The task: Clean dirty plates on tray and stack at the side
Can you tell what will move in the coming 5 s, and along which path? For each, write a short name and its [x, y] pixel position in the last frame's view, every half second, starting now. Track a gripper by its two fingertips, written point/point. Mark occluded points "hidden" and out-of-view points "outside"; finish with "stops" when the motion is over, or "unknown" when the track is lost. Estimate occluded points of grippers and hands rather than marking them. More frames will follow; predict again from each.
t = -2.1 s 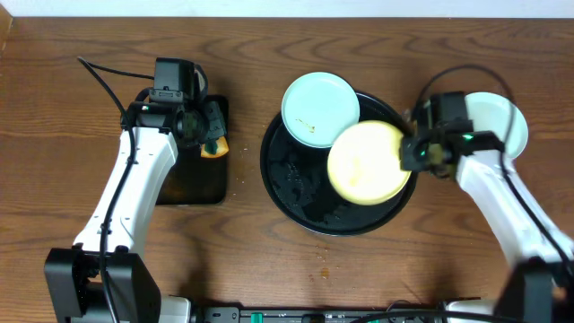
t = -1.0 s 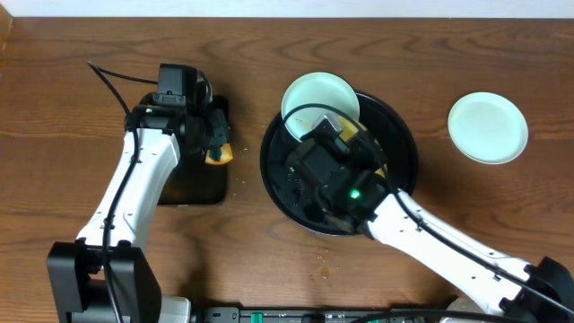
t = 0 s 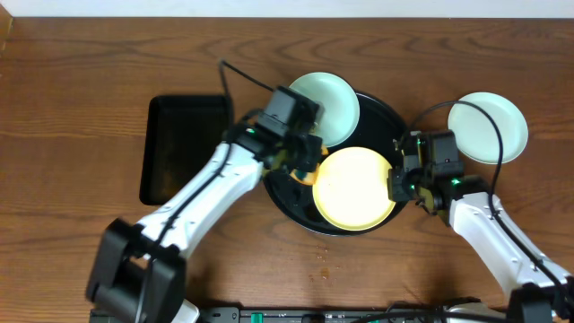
yellow plate: [354, 188] [352, 190] [350, 191] [350, 191] [350, 191] [354, 179] [361, 158] [366, 142] [361, 146] [357, 149] [354, 150]
orange and green sponge: [307, 169] [318, 182] [328, 190] [336, 190] [290, 155] [243, 136] [219, 144] [204, 149] [226, 142] [247, 135] [277, 135]
robot's left gripper: [319, 151]/[321, 152] [339, 179]/[341, 179] [341, 179]/[343, 180] [356, 195]/[358, 196] [308, 108]/[310, 108] [225, 128]/[227, 128] [215, 136]/[217, 136] [197, 132]/[199, 132] [191, 153]/[193, 153] [201, 137]/[203, 136] [293, 121]/[295, 122]
robot's right gripper: [393, 177]/[393, 177] [388, 186]/[388, 186] [388, 186]/[388, 186] [388, 187]/[388, 187] [381, 187]/[394, 186] [386, 184]/[386, 184] [416, 137]/[416, 137] [391, 130]/[391, 130] [401, 132]/[401, 132] [391, 135]/[391, 135] [391, 137]/[391, 137]

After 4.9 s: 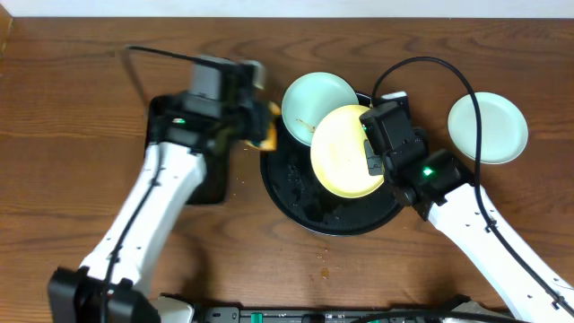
yellow plate: [353, 152] [355, 146] [354, 138] [355, 126] [357, 120] [362, 154] [364, 179] stops
orange and green sponge: [265, 130] [329, 156] [344, 165] [339, 160] [332, 145] [323, 123] [315, 135] [339, 181] [357, 200] [357, 195] [355, 201]
robot's left gripper: [270, 112]/[272, 112] [345, 140]/[347, 141] [358, 150]/[360, 151] [351, 146]/[353, 147] [336, 125]/[338, 126] [327, 103]/[329, 103] [318, 113]/[320, 114] [353, 165]/[354, 166] [373, 187]/[374, 188] [376, 188]/[377, 188] [370, 197]/[372, 197]
robot's right gripper: [392, 138]/[392, 138] [392, 132]/[392, 132] [396, 120]/[396, 120] [396, 123]/[396, 123] [395, 126]/[395, 126] [394, 129]/[394, 129] [393, 137]/[402, 136] [405, 164]/[420, 165] [394, 173]/[397, 173] stops

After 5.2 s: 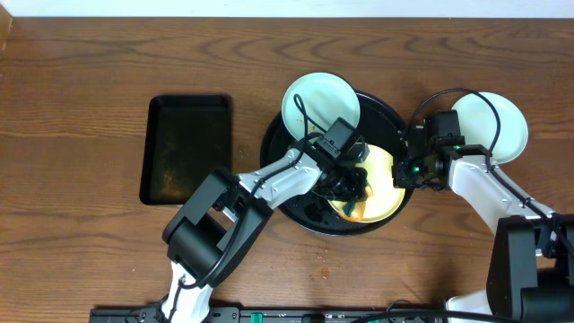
yellow plate: [365, 183] [365, 183] [368, 179] [369, 178] [369, 177] [369, 166] [370, 125] [370, 127] [447, 121] [490, 123] [487, 127]
orange and green sponge: [354, 205] [348, 192] [313, 152] [287, 149] [268, 155] [251, 161] [247, 161] stops
robot's left gripper: [369, 197]/[371, 197] [362, 188]/[364, 188] [325, 116]/[327, 116] [263, 134]/[265, 134] [262, 136]/[265, 136] [256, 135]/[258, 135] [252, 135]/[254, 135] stops
robot's right gripper: [395, 175]/[396, 175] [394, 176]/[397, 176] [388, 176]/[402, 176] [386, 173]/[399, 173] [402, 158]/[416, 156] [403, 167]/[403, 167] [411, 110]/[411, 110] [382, 113]/[382, 113] [507, 110]/[507, 110] [520, 140]/[533, 148] [442, 88]/[460, 89]

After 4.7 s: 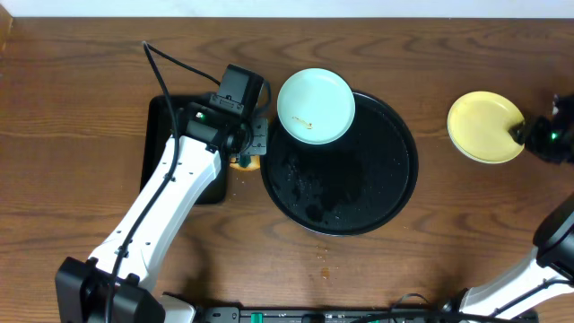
pale green plate: [316, 106] [316, 106] [327, 120] [347, 144] [348, 150] [349, 153] [345, 154] [340, 131] [338, 139] [336, 147] [336, 147]
orange and green sponge: [246, 161] [246, 161] [246, 161] [246, 161] [245, 162] [245, 162] [245, 162] [245, 162] [265, 157] [284, 152] [304, 152]
robot's left gripper: [250, 136]/[253, 136] [250, 136]/[253, 136] [251, 136]/[253, 136] [250, 137]/[253, 137] [250, 137]/[252, 137] [250, 138]/[252, 138] [250, 138]/[252, 138] [250, 138]/[252, 138] [251, 135]/[253, 135] [291, 128]/[293, 128] [322, 136]/[324, 136]
robot's right gripper: [512, 128]/[527, 138] [379, 86]/[396, 83] [341, 105]/[343, 105] [386, 148]/[387, 148] [376, 144]/[390, 141] [372, 127]/[385, 122] [373, 136]/[374, 136] [379, 132]/[379, 132] [369, 140]/[383, 141] [372, 139]/[372, 139] [371, 140]/[371, 140]

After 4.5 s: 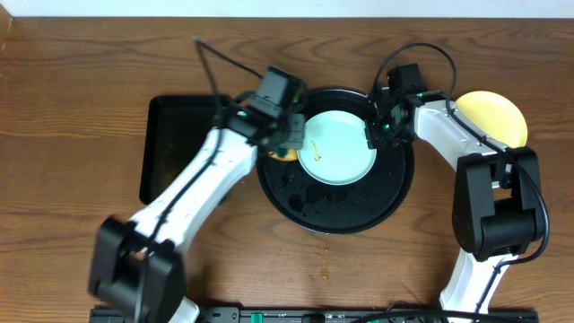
orange and green sponge: [284, 152] [304, 152] [325, 153] [339, 153] [328, 150] [317, 147] [312, 154] [320, 163] [269, 137] [208, 143] [193, 161]
robot's left gripper: [291, 128]/[293, 128] [322, 136]/[324, 136] [325, 137]/[327, 138] [347, 134]/[349, 135] [317, 113]/[319, 112] [321, 126]/[323, 126] [314, 149]/[316, 149] [333, 169]/[335, 169] [293, 106]/[295, 105] [195, 134]/[199, 133] [172, 153]/[203, 146]
robot's right gripper: [372, 139]/[372, 139] [371, 140]/[371, 140] [371, 140]/[371, 140] [371, 140]/[371, 140] [371, 140]/[371, 140] [371, 140]/[371, 140] [371, 140]/[371, 140] [371, 140]/[371, 140] [360, 143]/[373, 142] [359, 143]/[373, 142] [355, 141]/[373, 139]

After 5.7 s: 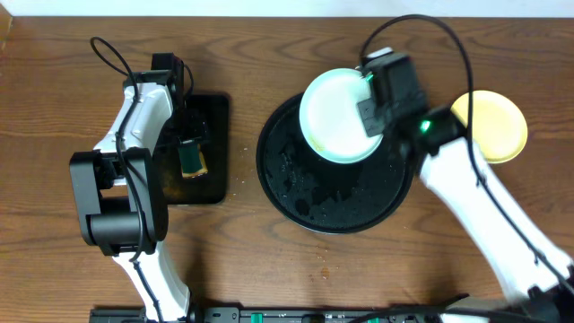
pale green plate: [344, 116] [341, 116] [338, 117] [448, 104] [511, 116] [486, 126] stops
robot's right gripper: [384, 98]/[384, 98] [360, 107]/[360, 107] [362, 103]/[362, 103] [486, 103]/[486, 103] [549, 133]/[550, 133] [460, 121]/[485, 128] [398, 122]/[430, 121] [398, 104]/[444, 85] [464, 220]/[555, 200] [423, 177]/[479, 172] [419, 185]/[471, 181]

